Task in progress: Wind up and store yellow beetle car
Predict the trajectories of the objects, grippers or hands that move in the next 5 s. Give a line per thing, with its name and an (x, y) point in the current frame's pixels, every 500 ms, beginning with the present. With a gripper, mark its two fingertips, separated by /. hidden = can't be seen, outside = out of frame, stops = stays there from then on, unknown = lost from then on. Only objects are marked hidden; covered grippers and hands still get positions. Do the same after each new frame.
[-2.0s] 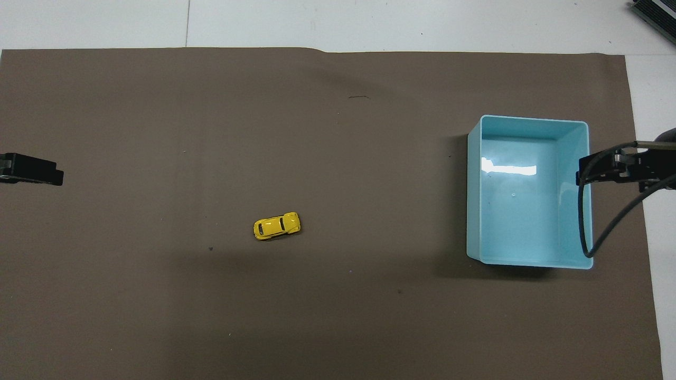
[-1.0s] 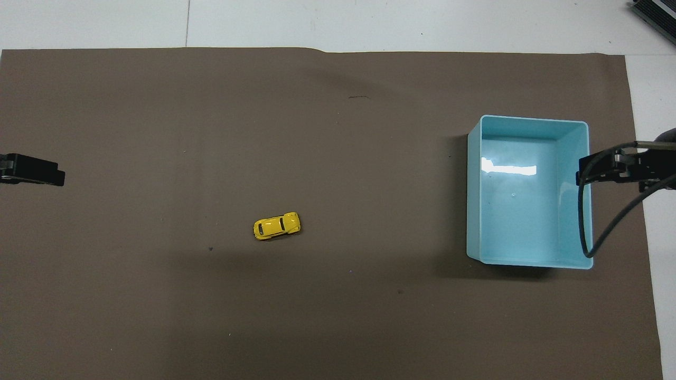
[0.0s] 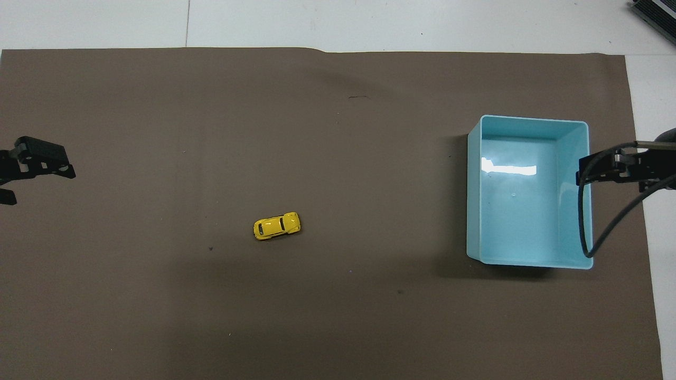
yellow beetle toy car: (277, 226) (277, 226) (277, 226) (277, 226) (277, 226) (277, 226) (277, 226) (277, 226) (279, 227) (276, 228) (256, 230)
robot's left gripper: (66, 172)/(10, 196) (73, 167)/(29, 211) (117, 159)/(102, 212) (163, 164)/(168, 212) (231, 180)/(243, 221) (253, 193)/(267, 229) (259, 199)/(274, 233) (266, 205)/(280, 239) (274, 218)/(280, 236) (273, 219)/(277, 235) (251, 221)/(256, 237)

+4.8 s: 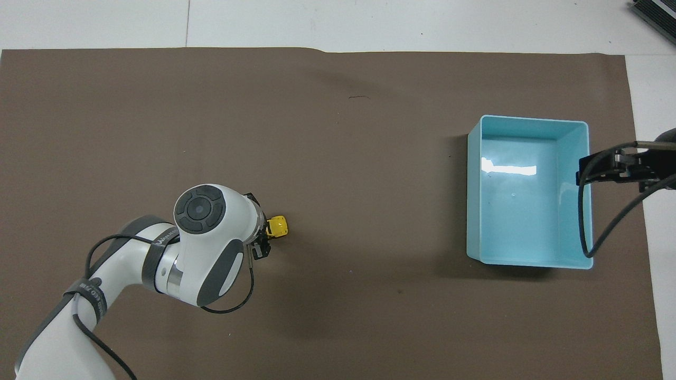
yellow beetle toy car: (265, 229) (239, 231) (230, 232) (252, 226) (346, 200) (438, 168) stops
robot's left gripper: (261, 220)/(266, 236) (232, 222)/(237, 238) (224, 222)/(230, 239) (212, 194)/(223, 231) (207, 179)/(219, 217) (201, 159)/(205, 201) (186, 134)/(177, 179) (162, 116)/(139, 158) (132, 120)/(93, 149) (121, 151)/(72, 159) (83, 183)/(26, 185)
robot's right gripper: (641, 185)/(581, 179) (641, 185)/(581, 179) (641, 185)/(581, 179) (641, 185)/(581, 179) (641, 185)/(581, 179) (662, 187)/(602, 178) (664, 187)/(605, 177) (646, 181)/(588, 174) (586, 169)/(533, 157) (540, 174)/(497, 146) (504, 174)/(474, 135)

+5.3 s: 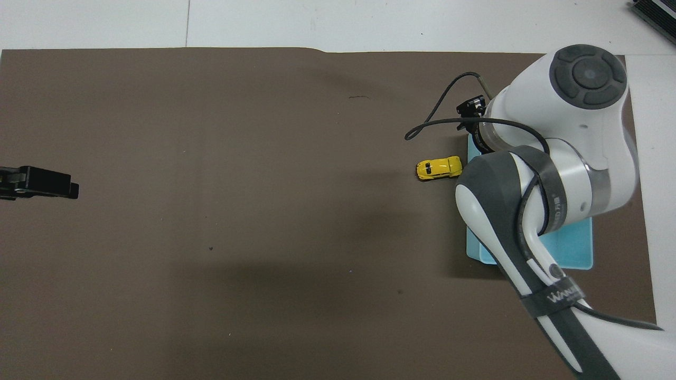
yellow beetle toy car: (438, 168) (438, 168) (438, 168) hidden hidden hidden (456, 158) (480, 154) (501, 159) (522, 178) (537, 189)
robot's left gripper: (71, 190)/(12, 192) (62, 190)/outside stops
robot's right gripper: (483, 171)/(464, 129) (460, 169)/(454, 129) (447, 177)/(439, 141) (445, 187)/(436, 153) (440, 178)/(436, 162) (433, 173)/(428, 156) (449, 169)/(443, 150) (491, 160)/(481, 141) (503, 166)/(488, 150) (524, 185)/(504, 175) (548, 194)/(527, 192)

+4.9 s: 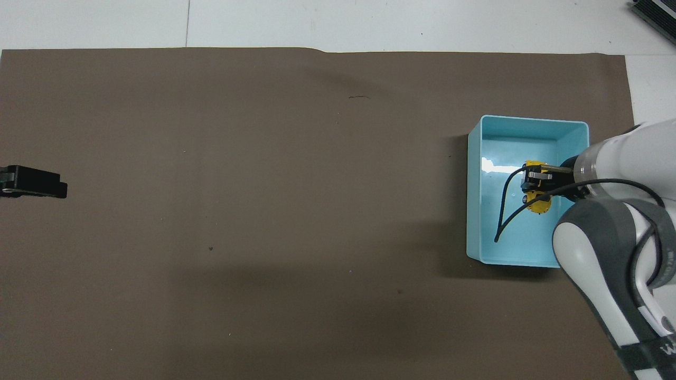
yellow beetle toy car: (537, 187) (536, 195) (524, 193) (519, 195) (518, 201) stops
robot's right gripper: (548, 190)/(526, 186) (546, 198)/(526, 197) (533, 195)/(514, 194) (526, 198)/(508, 197) (531, 203)/(508, 202) (558, 192)/(518, 189) (590, 181)/(544, 175) (642, 177)/(587, 169) outside/(617, 178) (673, 186)/(611, 178) (672, 186)/(610, 178)

